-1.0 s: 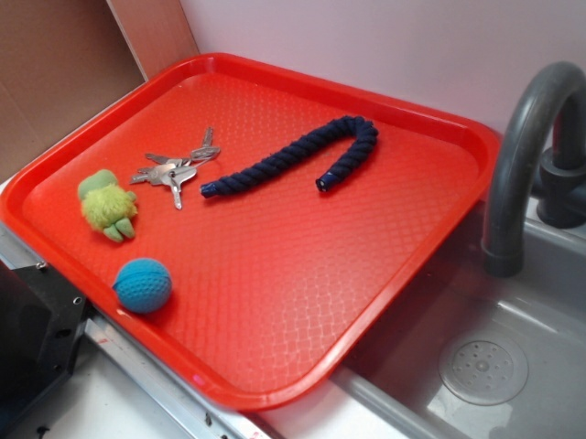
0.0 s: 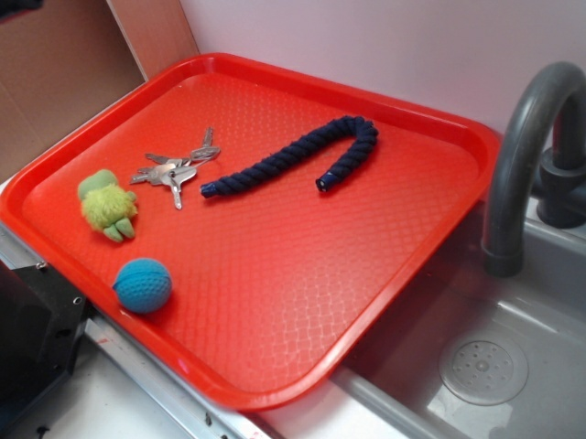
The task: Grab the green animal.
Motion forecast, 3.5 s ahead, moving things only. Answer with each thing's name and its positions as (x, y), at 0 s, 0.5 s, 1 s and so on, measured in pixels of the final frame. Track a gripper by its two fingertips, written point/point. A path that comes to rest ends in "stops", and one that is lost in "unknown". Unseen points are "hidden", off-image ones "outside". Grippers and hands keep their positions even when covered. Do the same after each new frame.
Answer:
green fuzzy plush animal: (107, 205) (107, 205) (107, 205) (107, 205) (109, 206) (109, 196) (91, 140) (66, 18)
robot's right gripper: outside/(24, 14) outside/(65, 65) (22, 158)/(98, 132) (57, 187)/(125, 166) (82, 208)/(147, 193) (95, 210)/(139, 199) (77, 140)/(121, 128) (81, 6)/outside

